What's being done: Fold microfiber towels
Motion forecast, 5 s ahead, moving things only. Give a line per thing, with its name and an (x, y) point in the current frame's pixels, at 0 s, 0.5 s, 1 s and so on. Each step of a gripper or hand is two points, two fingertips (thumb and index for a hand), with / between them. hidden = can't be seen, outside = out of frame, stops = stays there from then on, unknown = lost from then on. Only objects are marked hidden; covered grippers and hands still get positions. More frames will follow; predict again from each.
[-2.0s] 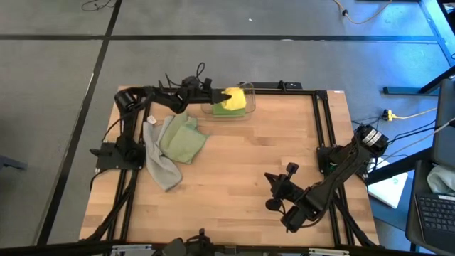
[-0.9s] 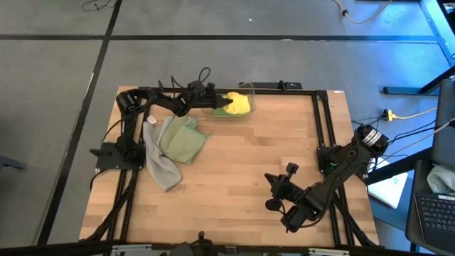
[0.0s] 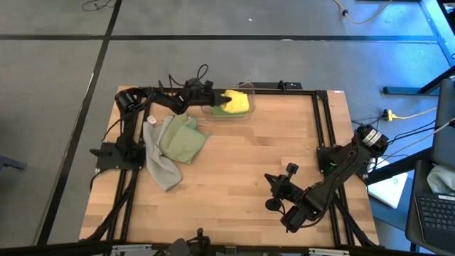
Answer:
yellow towel: (235, 102) (234, 99) (233, 98) (233, 100) (233, 100) (232, 100) (231, 101) (230, 102) (224, 102) stops
robot's left gripper: (231, 99)/(232, 99) (229, 95)/(230, 95) (229, 95)/(230, 96) (228, 95)/(229, 96) (228, 95)/(230, 96) (228, 93)/(230, 95) (229, 93)/(231, 95) (229, 92)/(230, 95) (226, 80)/(225, 84) (229, 86)/(225, 92) (230, 94)/(229, 99)
robot's right gripper: (265, 175)/(266, 174) (265, 175)/(266, 174) (265, 175)/(266, 174) (261, 161)/(262, 160) (239, 128)/(239, 128) (234, 102)/(237, 95) (229, 104)/(230, 97) (229, 108)/(230, 102) (229, 109)/(230, 103) (228, 95)/(230, 88) (238, 101)/(240, 94)

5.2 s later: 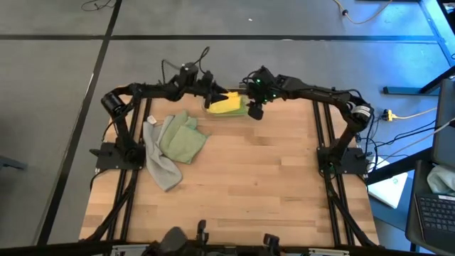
robot's left gripper: (229, 94)/(229, 99) (222, 86)/(223, 94) (218, 91)/(218, 98) (218, 89)/(220, 98) (216, 93)/(217, 102) (217, 94)/(218, 99) (215, 92)/(217, 99) (213, 96)/(214, 101) (212, 93)/(213, 94) (205, 100)/(205, 101) (206, 99)/(207, 102)
robot's right gripper: (247, 106)/(249, 99) (250, 110)/(253, 103) (245, 123)/(245, 115) (245, 122)/(245, 114) stops

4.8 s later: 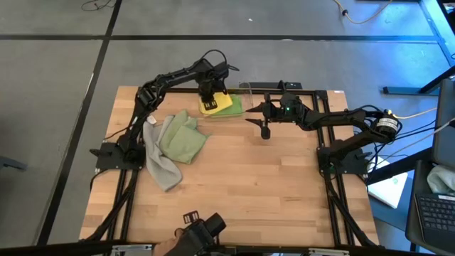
hand on the left: (178, 247)/(180, 231) (178, 247)/(179, 231) (177, 246)/(178, 230) (177, 245)/(176, 226) (179, 244)/(177, 223) (186, 243)/(187, 226) (181, 247)/(177, 236) (171, 243)/(167, 232) stops
hand on the right: outside outside outside outside outside outside outside (253, 250)/(258, 240) (242, 245)/(242, 228) stops
robot's left gripper: (205, 99)/(206, 102) (207, 97)/(208, 100) (205, 96)/(206, 99) (204, 93)/(207, 100) (208, 74)/(212, 84) (223, 76)/(227, 85) (220, 70)/(225, 79) (210, 73)/(215, 81) (206, 77)/(211, 85) (206, 80)/(211, 88) (206, 83)/(211, 90)
robot's right gripper: (245, 119)/(246, 111) (243, 113)/(244, 106) (242, 117)/(243, 111) (242, 118)/(243, 111) (244, 117)/(245, 112) (243, 115)/(244, 109) (239, 108)/(242, 102) (231, 102)/(233, 96) (230, 106)/(228, 98) (230, 106)/(227, 94) (226, 100)/(225, 89)

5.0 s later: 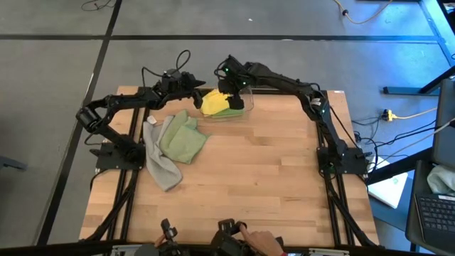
hand on the right: (240, 242)/(241, 225) (240, 243)/(245, 230) (241, 245)/(249, 233) (245, 248)/(252, 235) outside outside outside outside outside outside outside
robot's left gripper: (206, 83)/(211, 90) (206, 83)/(211, 91) (207, 84)/(211, 91) (209, 87)/(213, 94) (207, 90)/(211, 98) (209, 100)/(212, 108) (200, 106)/(203, 116) (203, 131)/(206, 142) (197, 135)/(201, 144) (200, 144)/(204, 153) (198, 144)/(202, 153)
robot's right gripper: (226, 100)/(225, 89) (230, 107)/(227, 96) (231, 111)/(231, 102) (236, 116)/(236, 107) (234, 106)/(236, 96) (239, 131)/(240, 121) (257, 138)/(260, 128) (259, 149)/(263, 139) (259, 154)/(261, 143) stops

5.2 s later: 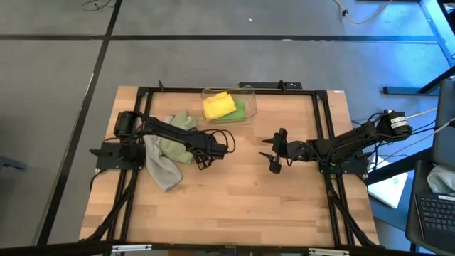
pale green towel: (182, 139) (182, 139) (189, 147) (208, 166) (226, 186) (224, 182) (223, 177) (223, 177) (222, 178) (233, 184) (242, 204)
robot's left gripper: (196, 144)/(200, 153) (193, 144)/(196, 152) (197, 151)/(197, 151) (219, 151)/(219, 151) (216, 155)/(216, 155) (216, 149)/(216, 149) (216, 149)/(216, 149) (216, 149)/(216, 149) (215, 155)/(215, 156) (211, 171)/(211, 171) (210, 196)/(210, 196)
robot's right gripper: (259, 153)/(262, 142) (259, 153)/(262, 142) (259, 153)/(262, 142) (259, 153)/(262, 142) (256, 163)/(255, 151) (254, 167)/(254, 155) (245, 163)/(245, 152) (244, 159)/(244, 155) (244, 161)/(244, 161) (265, 176)/(265, 176) (283, 207)/(283, 207)

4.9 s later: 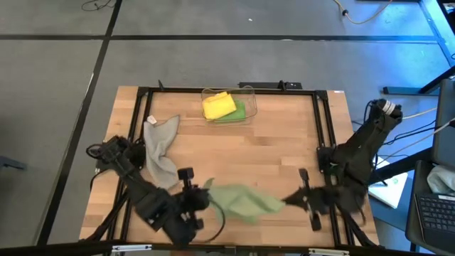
pale green towel: (241, 201) (248, 213) (255, 156) (243, 161) (239, 178) (238, 185) stops
robot's left gripper: (209, 189)/(209, 189) (209, 193)/(209, 193) (218, 144)/(218, 144) (215, 159)/(215, 159) (212, 188)/(212, 188) (207, 200)/(208, 202) (210, 212)/(210, 215) (214, 215)/(210, 220) (219, 210)/(213, 216) (222, 208)/(217, 214) (220, 211)/(217, 215)
robot's right gripper: (281, 202)/(281, 202) (302, 193)/(303, 193) (300, 139)/(300, 139) (287, 185)/(287, 185) (284, 212)/(283, 211) (284, 218)/(282, 211) (285, 222)/(282, 210) (287, 224)/(284, 211) (287, 224)/(284, 212) (286, 223)/(283, 211) (286, 227)/(284, 215)

